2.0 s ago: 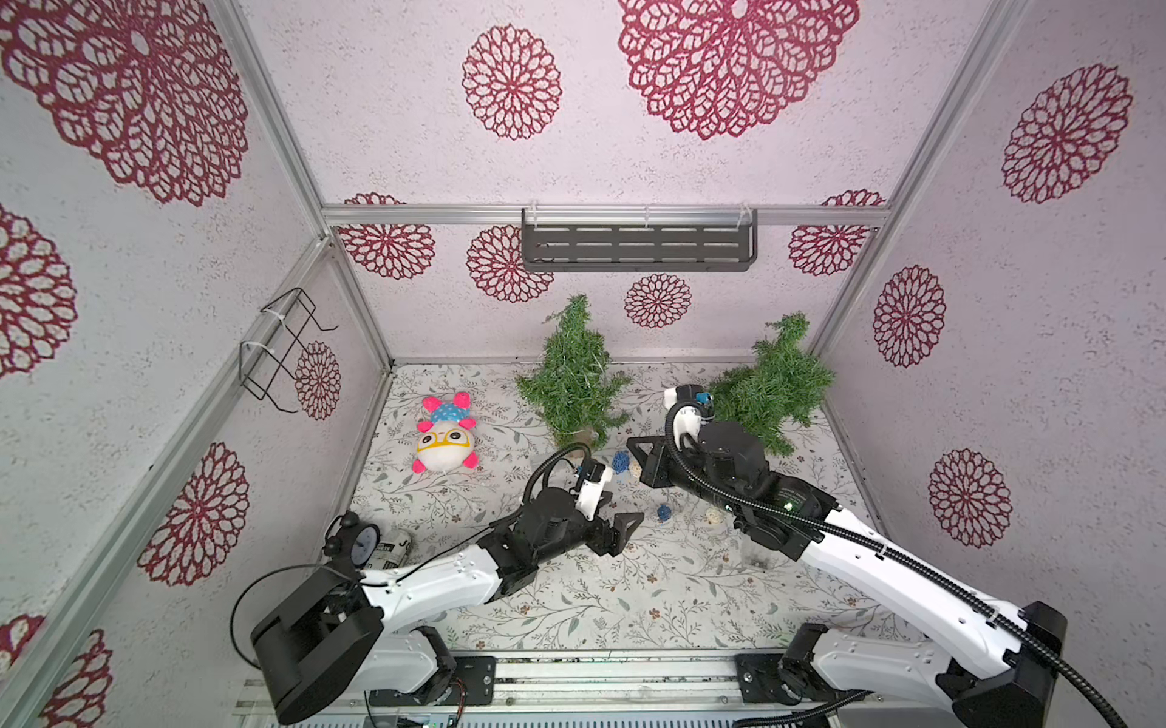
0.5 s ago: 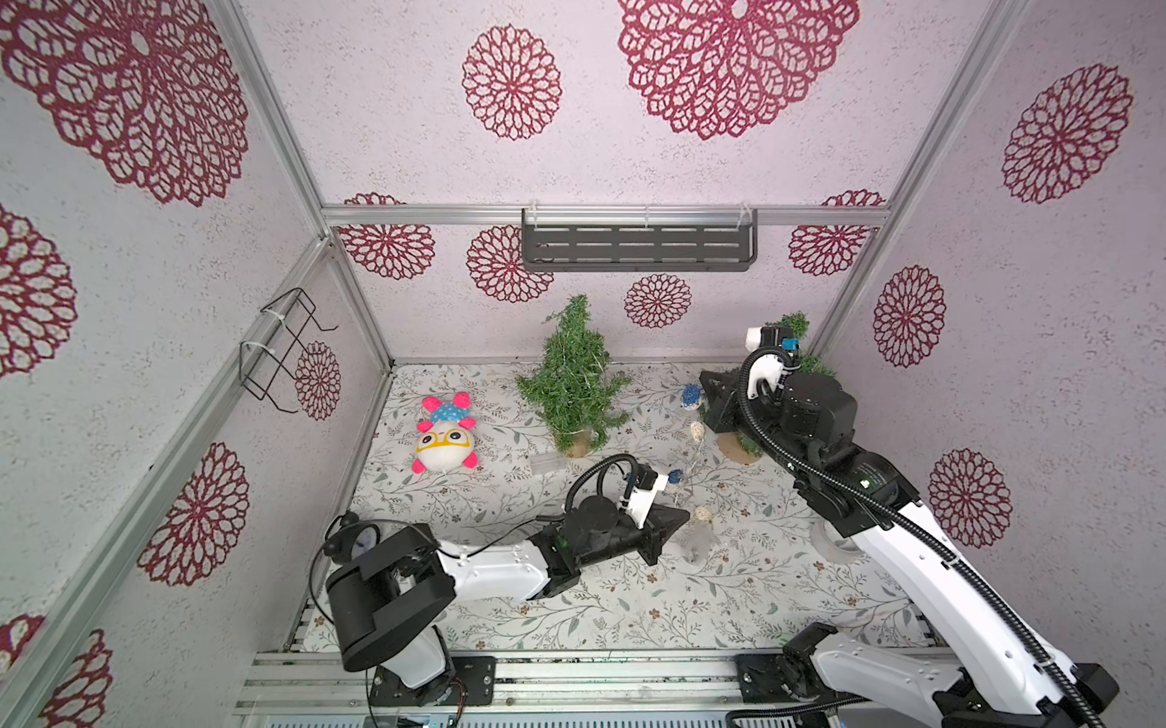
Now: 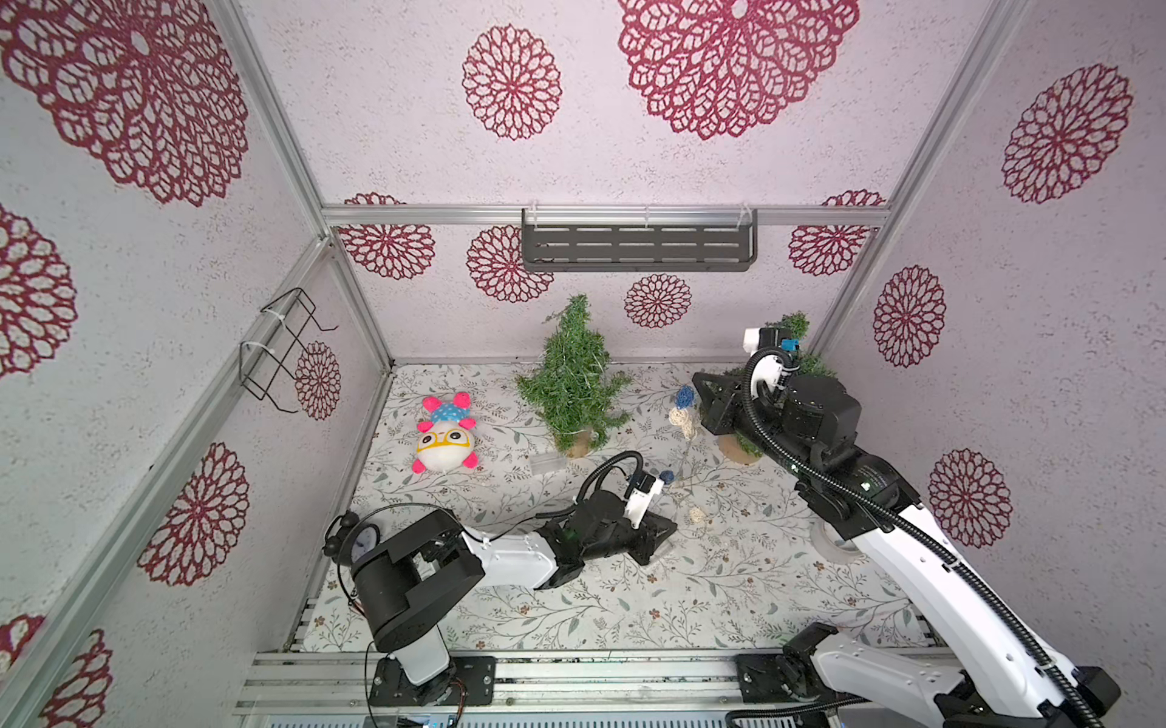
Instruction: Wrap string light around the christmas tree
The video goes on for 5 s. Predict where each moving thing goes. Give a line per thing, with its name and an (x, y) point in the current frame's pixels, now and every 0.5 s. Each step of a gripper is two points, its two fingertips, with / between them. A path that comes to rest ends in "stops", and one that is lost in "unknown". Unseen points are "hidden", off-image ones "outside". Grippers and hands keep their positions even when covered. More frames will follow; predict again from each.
string light with blue and cream balls: (683, 455) (678, 455) (678, 455) (685, 459) (696, 471) (696, 483) (696, 495) (665, 472) (623, 478) (608, 477) (604, 477)
robot's left gripper: (669, 524)/(675, 528) (646, 511)/(668, 523) (657, 491)/(677, 502) (641, 490)/(642, 490) (617, 476)/(618, 477) (654, 432)/(655, 433) (648, 446)/(649, 447) (615, 399)/(616, 400) (596, 399)/(597, 400) (587, 382)/(588, 383) (584, 384)/(585, 385)
robot's right gripper: (695, 377)/(697, 377) (696, 368)/(698, 368) (698, 368)/(699, 368) (725, 367)/(726, 367) (794, 423)/(796, 424) (833, 471)/(835, 472) (749, 513)/(772, 527) (694, 491)/(723, 505) (697, 497)/(724, 503) (656, 516)/(685, 498) (629, 516)/(650, 493)

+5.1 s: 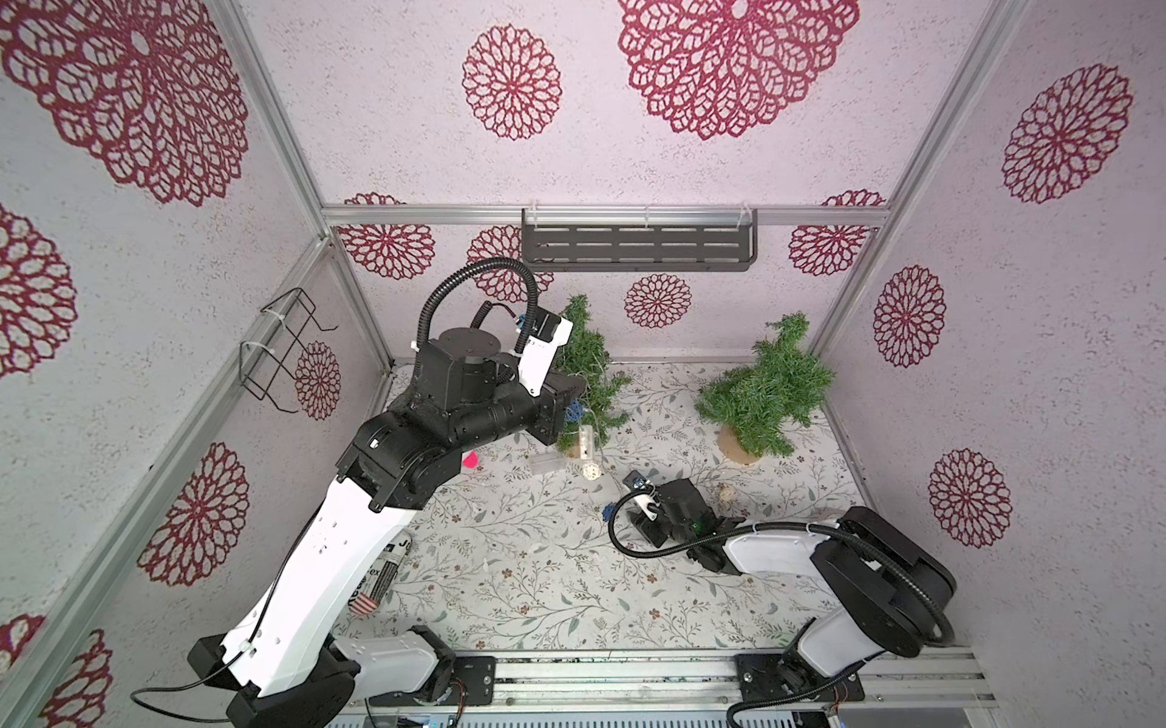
string light with blue and cream balls: (603, 477) (629, 464) (712, 447) (763, 409) (778, 355) (785, 357) (781, 391) (772, 420) (761, 442) (758, 449) (759, 454)
robot's left gripper: (582, 384)/(583, 384) (608, 400)/(609, 401) (678, 383)/(679, 383) (660, 366)/(660, 367) (651, 288)/(652, 288) (658, 306)/(659, 306) (676, 340)/(676, 340) (686, 392)/(687, 392) (694, 415)/(695, 416) (723, 412)/(724, 412) (706, 445)/(721, 449)
robot's right gripper: (630, 515)/(647, 496) (688, 452)/(689, 451) (857, 402)/(858, 402) (911, 324)/(913, 325) (918, 275)/(920, 276) (923, 297)/(924, 297) (898, 322)/(900, 323) (874, 383)/(875, 383) (833, 424)/(834, 425) (808, 428)/(809, 429) (802, 429)/(803, 429)

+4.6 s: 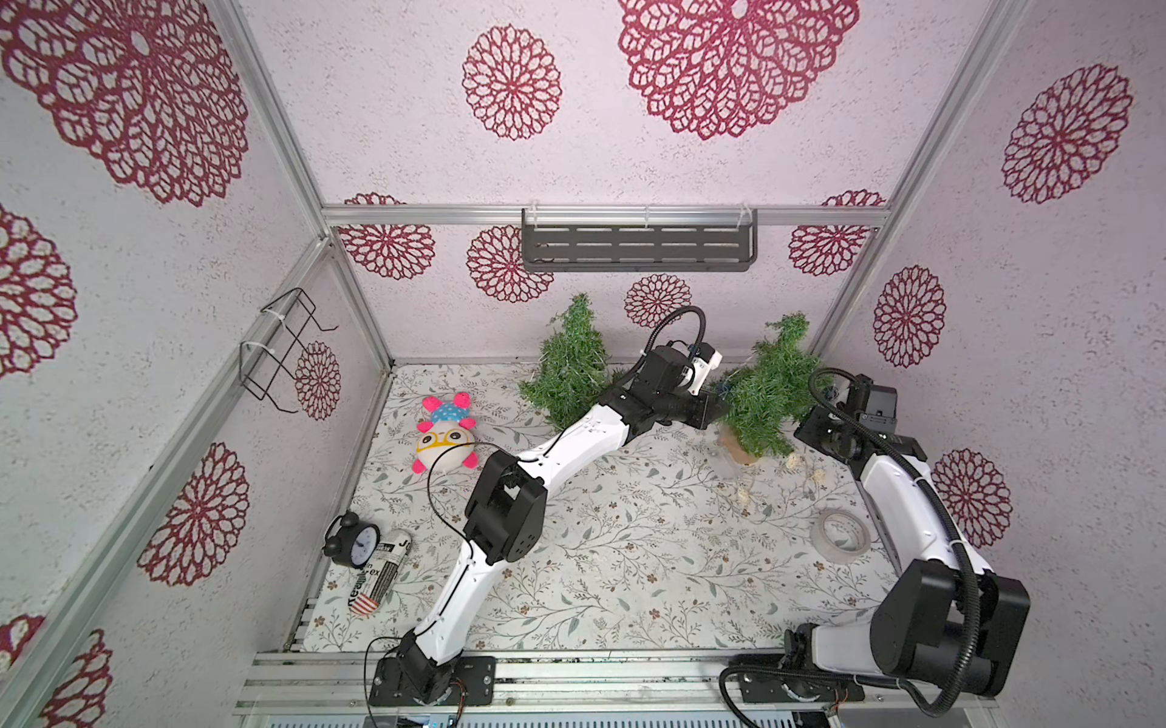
string light with blue and cream balls: (758, 450) (759, 455) (760, 460) (760, 462) (760, 462) (761, 462) (761, 463) (758, 465) (738, 473) stops
robot's left gripper: (728, 410)/(729, 410) (699, 450)/(717, 456) (713, 480)/(736, 506) (741, 463)/(766, 492) (756, 478)/(761, 483) (742, 461)/(760, 483) (755, 467)/(774, 489) (753, 485)/(754, 486) (706, 490)/(707, 491) (693, 503)/(694, 504) (716, 509)/(717, 510)
robot's right gripper: (807, 427)/(808, 428) (798, 430)/(799, 431) (777, 422)/(778, 422) (768, 419)/(768, 420) (769, 416)/(770, 417) (772, 420)/(772, 421) (776, 411)/(776, 412) (777, 412)/(777, 413) (773, 427)/(780, 442) (806, 417)/(819, 435) (791, 423)/(801, 436)

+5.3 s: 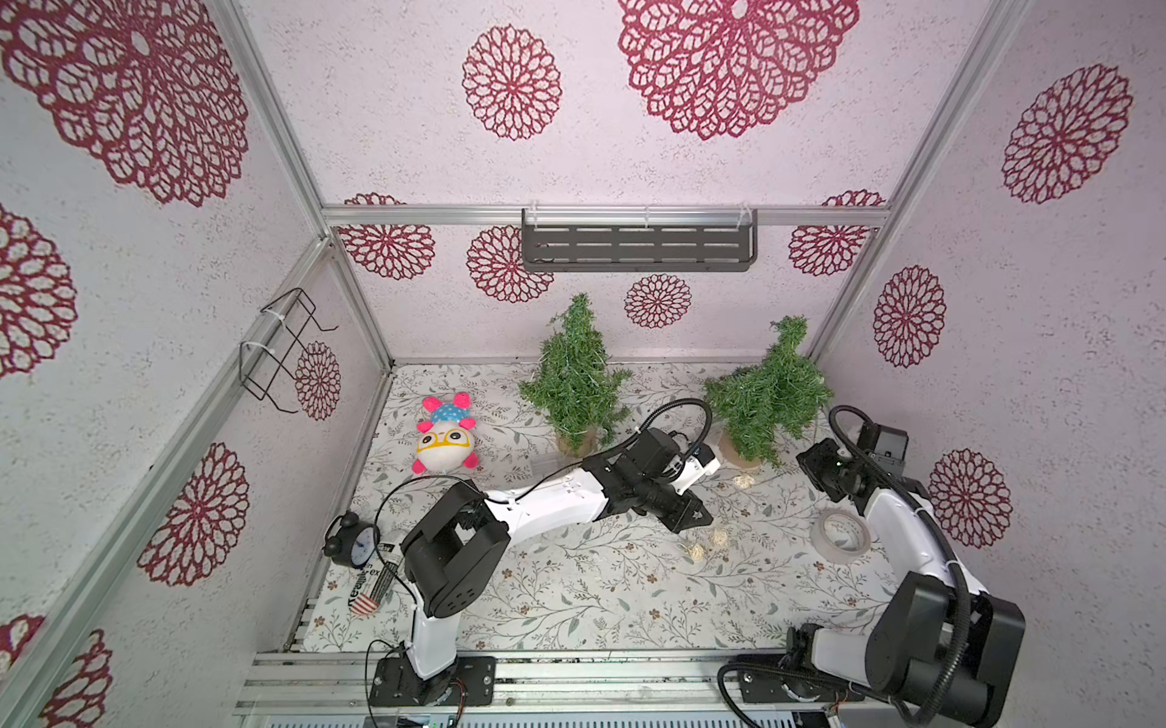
string light with blue and cream balls: (732, 480) (727, 474) (728, 470) (728, 467) (727, 464) (724, 464) (711, 467) (705, 459) stops
bushy green christmas tree with wide base: (767, 399) (767, 399) (766, 399) (764, 400) (760, 402) (751, 412) (739, 427) stops
robot's left gripper: (709, 521)/(710, 521) (694, 502)/(695, 503) (689, 473)/(690, 474) (691, 466)/(692, 467) (691, 467)/(692, 467) (680, 471)/(681, 472) (658, 477)/(659, 478) (659, 439)/(659, 440) (656, 446)/(657, 446) (656, 459)/(657, 460) (657, 450)/(658, 450)
robot's right gripper: (801, 456)/(805, 463) (795, 449)/(806, 464) (809, 411)/(829, 433) (771, 353)/(809, 362) (777, 343)/(801, 346) (768, 353)/(777, 352) (742, 376)/(750, 371) (733, 382)/(750, 373) (750, 381)/(782, 372) (765, 428)/(794, 426) (721, 477)/(736, 474)

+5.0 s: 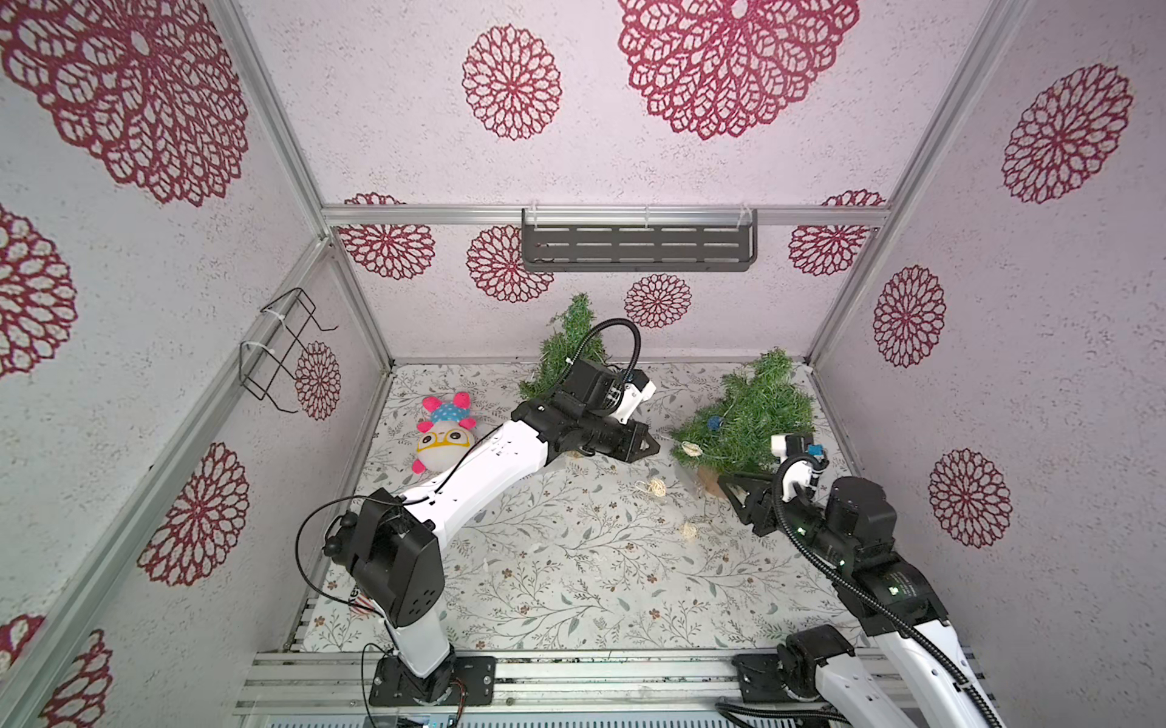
string light with blue and cream balls: (705, 460) (707, 459) (707, 459) (705, 455) (695, 454) (691, 451) (686, 449) (680, 447) (683, 436) (691, 419) (697, 417)
robot's left gripper: (657, 450)/(658, 450) (660, 443)/(661, 443) (660, 441)/(661, 442) (657, 432)/(665, 433) (595, 420)/(622, 431) (612, 459)/(643, 480) (653, 446)/(655, 448) (616, 441)/(617, 442) (614, 393)/(615, 393) (634, 313)/(635, 313) (645, 306)/(646, 306)
robot's right gripper: (716, 480)/(731, 476) (641, 497)/(661, 486) (649, 472)/(668, 464) (638, 464)/(640, 463) (647, 426)/(649, 425) (644, 404)/(646, 403) (639, 406)/(641, 405) (661, 391)/(662, 390) (660, 403)/(662, 402) (693, 414)/(723, 409) (774, 378)/(823, 384)

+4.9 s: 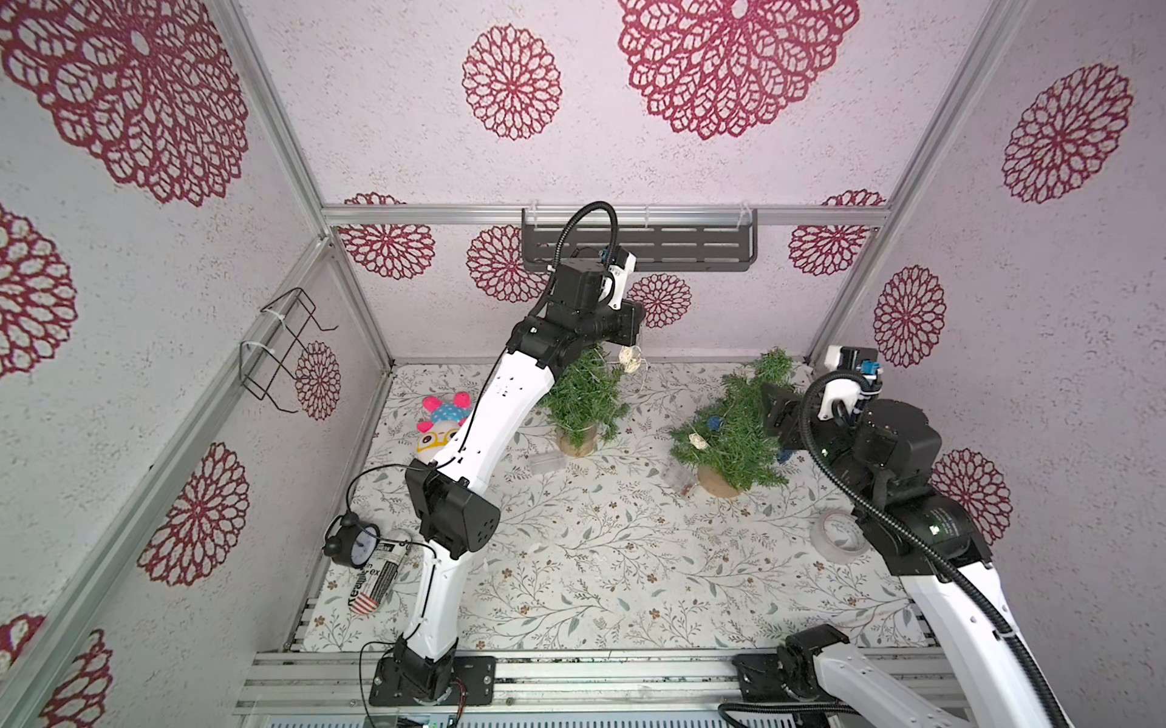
bushy green christmas tree with wide base: (741, 428) (738, 430) (732, 433) (707, 450) (707, 450) (710, 448) (709, 451) (709, 450) (711, 447) stops
robot's left gripper: (642, 312)/(643, 312) (667, 312)/(668, 312) (682, 326)/(683, 326) (691, 302)/(692, 303) (703, 312)/(704, 313) (709, 311)/(710, 312) (717, 317)/(717, 318) stops
robot's right gripper: (761, 386)/(806, 388) (755, 372)/(799, 376) (749, 368)/(757, 367) (719, 389)/(726, 386) (714, 398)/(739, 388) (763, 349)/(779, 349) (719, 389)/(735, 385) (699, 392)/(712, 379) (694, 392)/(703, 377) (697, 377)/(706, 365) (699, 374)/(709, 364)

